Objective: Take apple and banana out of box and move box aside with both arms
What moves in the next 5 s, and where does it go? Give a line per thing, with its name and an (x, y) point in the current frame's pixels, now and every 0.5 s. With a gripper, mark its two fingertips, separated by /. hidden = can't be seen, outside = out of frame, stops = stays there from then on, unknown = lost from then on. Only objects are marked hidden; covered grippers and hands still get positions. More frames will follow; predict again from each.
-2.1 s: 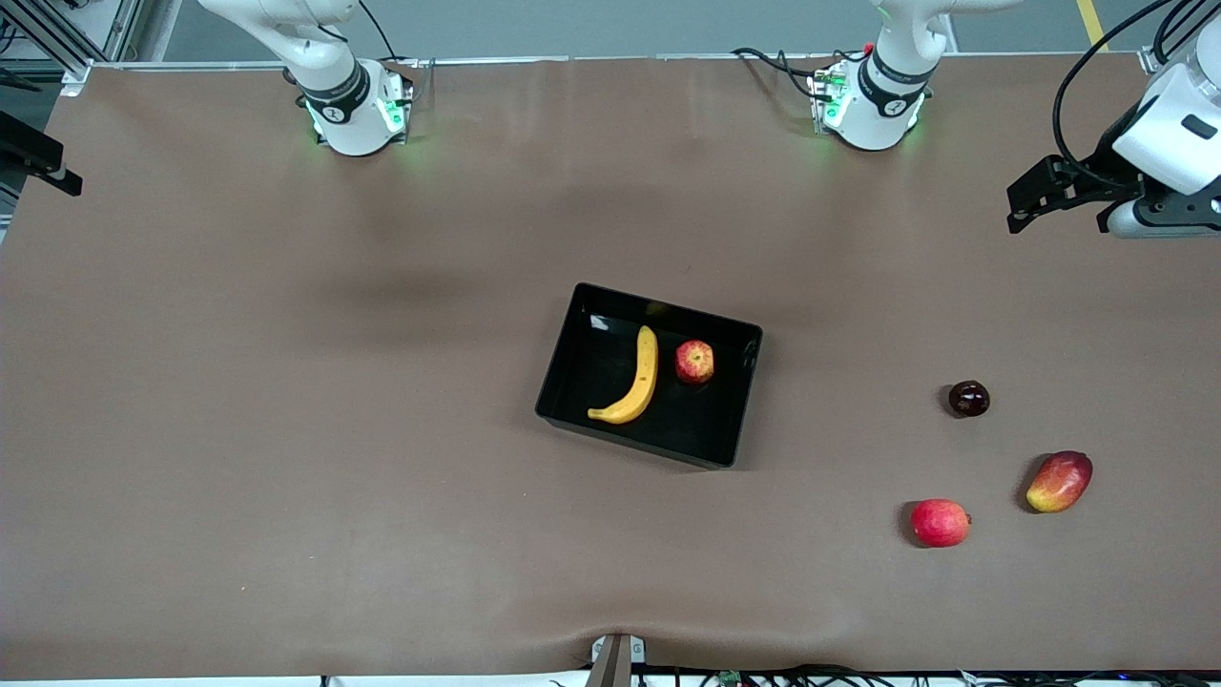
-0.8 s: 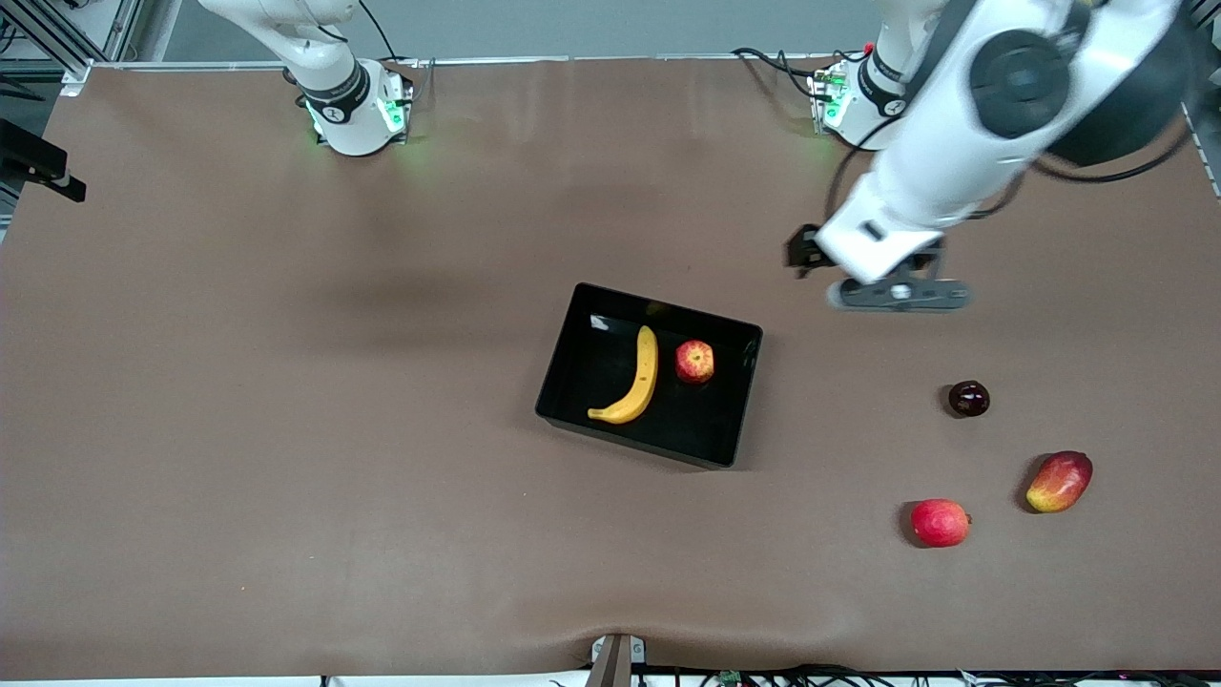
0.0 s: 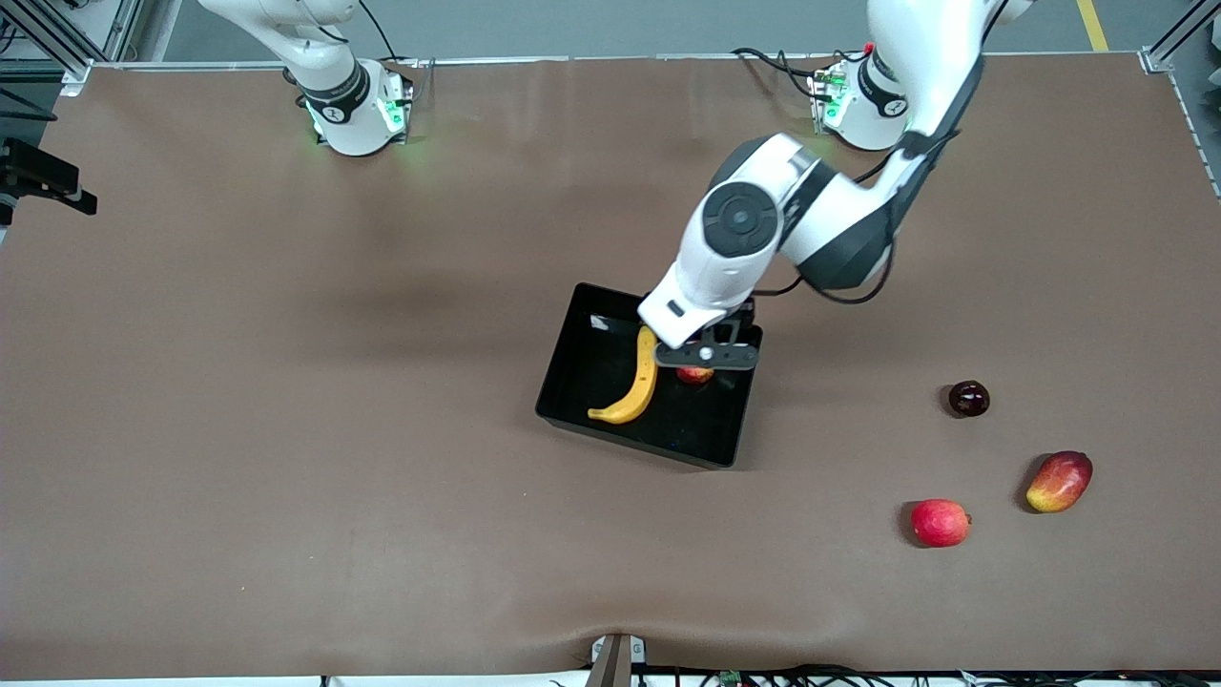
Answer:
red-yellow apple: (694, 361) (694, 361) (694, 361) (694, 361) (714, 375) (834, 410) (958, 451) (996, 476) stops
robot's left gripper: (660, 326)/(718, 328) (666, 349)/(721, 350) (668, 363)/(719, 358) (671, 364)/(712, 359) (682, 379)/(719, 372) (818, 412)/(862, 404) (940, 451)/(984, 451) (979, 479)/(1018, 484) (978, 478)/(1015, 483) (977, 480)/(1034, 488) (913, 450)/(975, 464)
robot's right gripper: (13, 217)/(92, 207) (28, 229)/(104, 219) stops

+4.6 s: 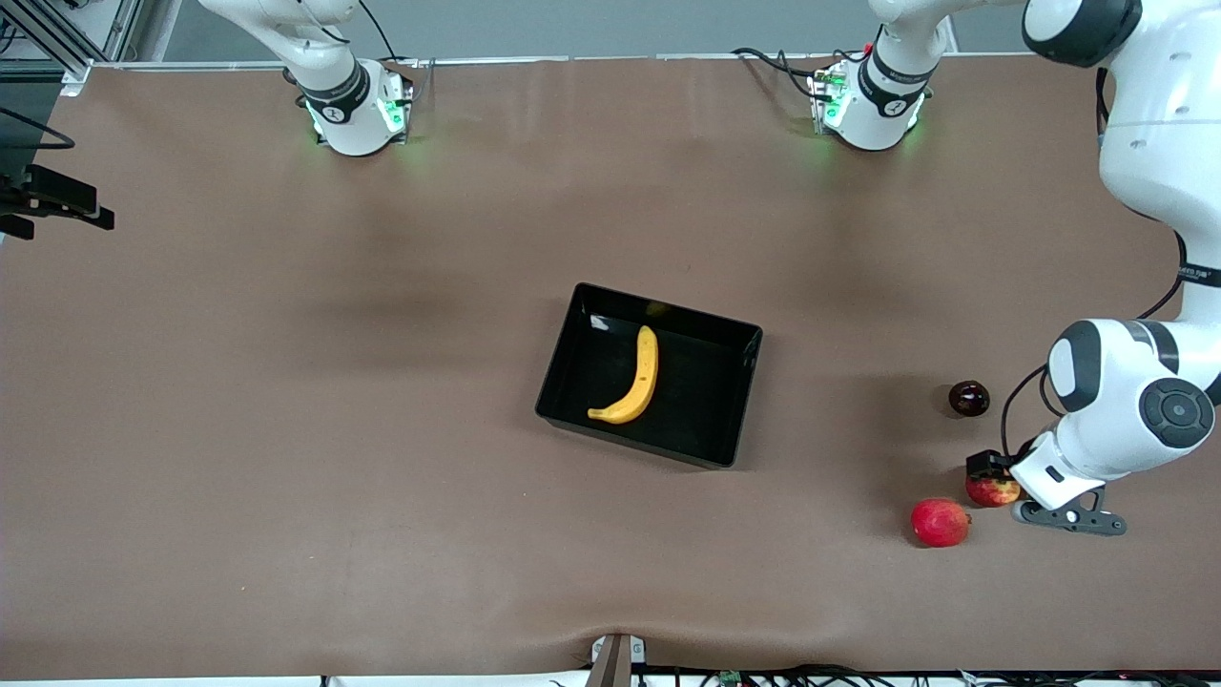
yellow banana: (635, 380) (635, 380) (635, 380) (635, 380) (635, 380) (635, 380) (635, 380) (634, 383) (632, 392) (638, 403) (732, 420)
robot's left gripper: (975, 478)/(1033, 486) (887, 438)/(948, 454) (751, 383)/(810, 395) (647, 359)/(700, 371) (621, 368)/(670, 380) (616, 369)/(663, 381) (611, 367)/(657, 376) (614, 370)/(650, 377) (631, 388)/(649, 392) (643, 401)/(662, 404) (692, 394)/(714, 395)
robot's right gripper: (35, 231)/(110, 222) (35, 231)/(109, 222) (35, 231)/(109, 222) (35, 231)/(110, 222) (35, 231)/(110, 222) (35, 231)/(110, 222) (35, 231)/(110, 222) (36, 232)/(110, 222) (36, 232)/(111, 223) (33, 227)/(106, 219) (112, 224)/(177, 218)

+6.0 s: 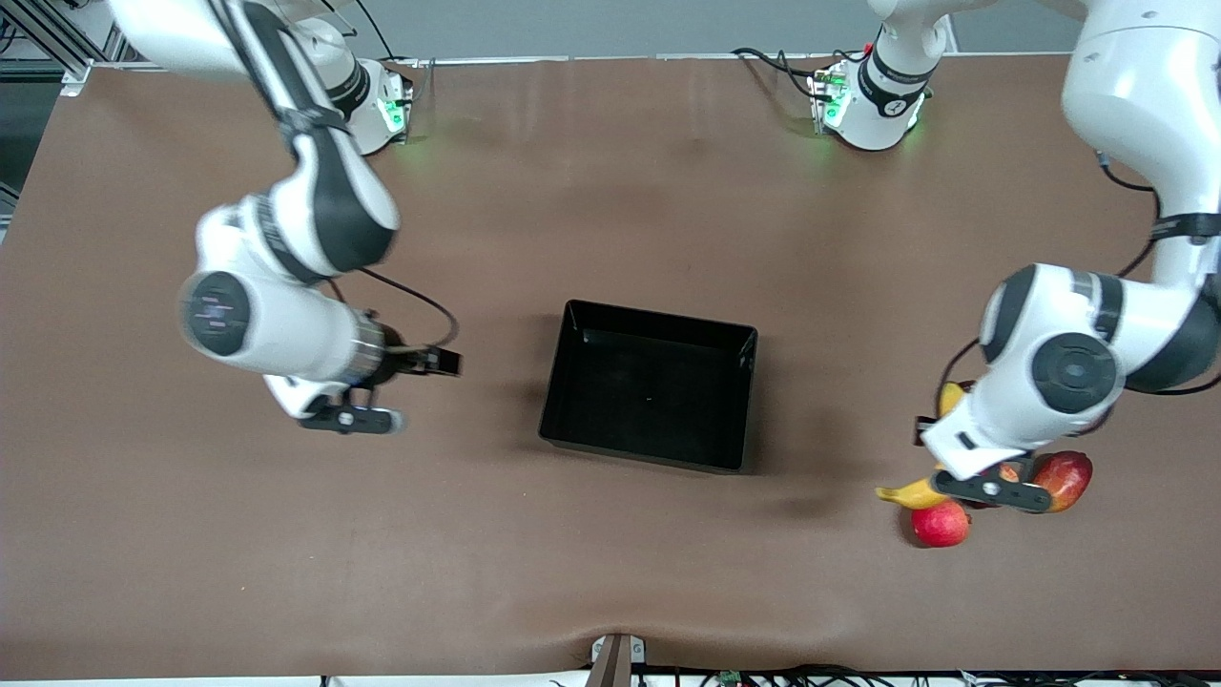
yellow banana: (937, 454) (1000, 491) (1030, 510) (1051, 508) (1057, 525) (1045, 549) (1029, 567) (1021, 571) (1015, 572) stops
black rectangular box: (649, 385) (649, 385) (648, 386) (607, 391) (450, 370) (316, 346) (281, 340) (291, 343) stops
robot's left gripper: (941, 449)/(966, 453) (1001, 489)/(1025, 496) (1029, 508)/(1053, 516) (1044, 506)/(1067, 511) (1048, 524)/(1070, 529) (1042, 548)/(1067, 554) (1029, 569)/(1053, 576) (1011, 569)/(1035, 577) (998, 568)/(1034, 580) (993, 573)/(1058, 595) (1034, 546)/(1108, 565)
robot's right gripper: (402, 369)/(459, 371) (503, 379)/(555, 385) (543, 379)/(564, 382) (508, 384)/(511, 385) (364, 367)/(367, 368) (181, 348)/(183, 348) (190, 354)/(193, 354) (194, 352)/(198, 352) (136, 371)/(177, 366) (44, 352)/(113, 334) (18, 247)/(97, 221)

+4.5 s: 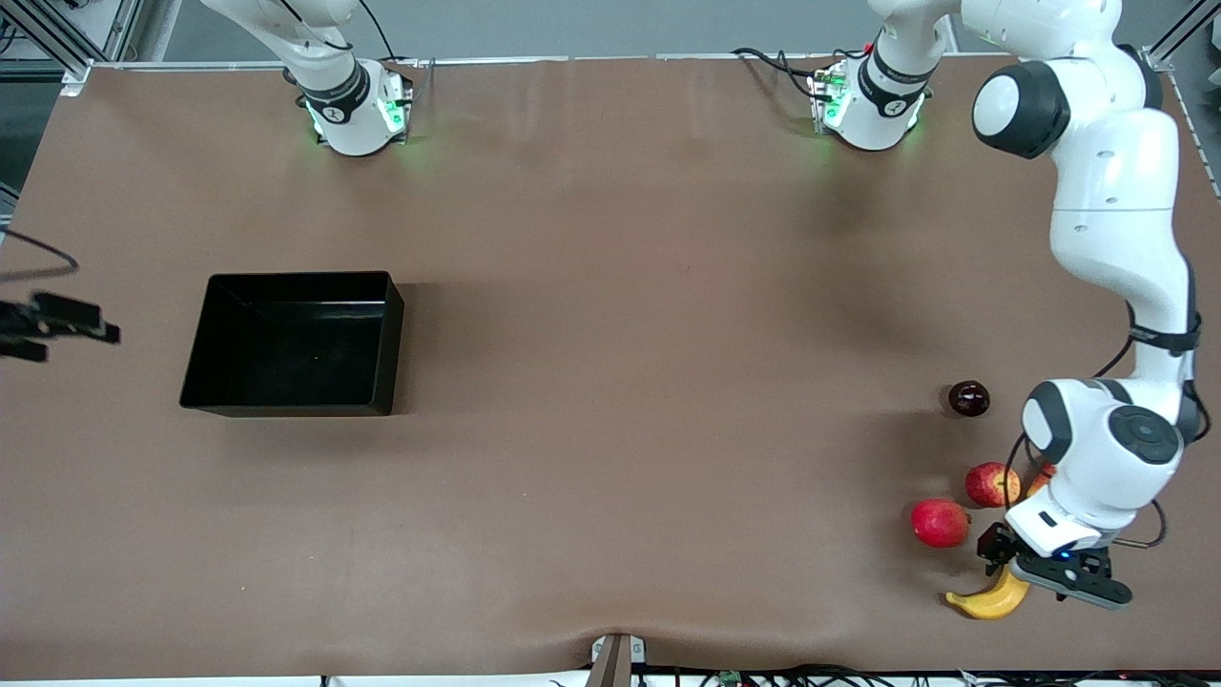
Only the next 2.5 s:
robot's left gripper: (992, 573)/(1057, 595) (1033, 548)/(1106, 568) (1039, 464)/(1117, 467) (1044, 384)/(1125, 381) (1045, 324)/(1131, 321) (1008, 267)/(1091, 266)
robot's right gripper: (47, 354)/(115, 337) (17, 247)/(97, 221) (76, 211)/(151, 205) (84, 190)/(158, 187) (68, 199)/(144, 197) (63, 206)/(140, 204)

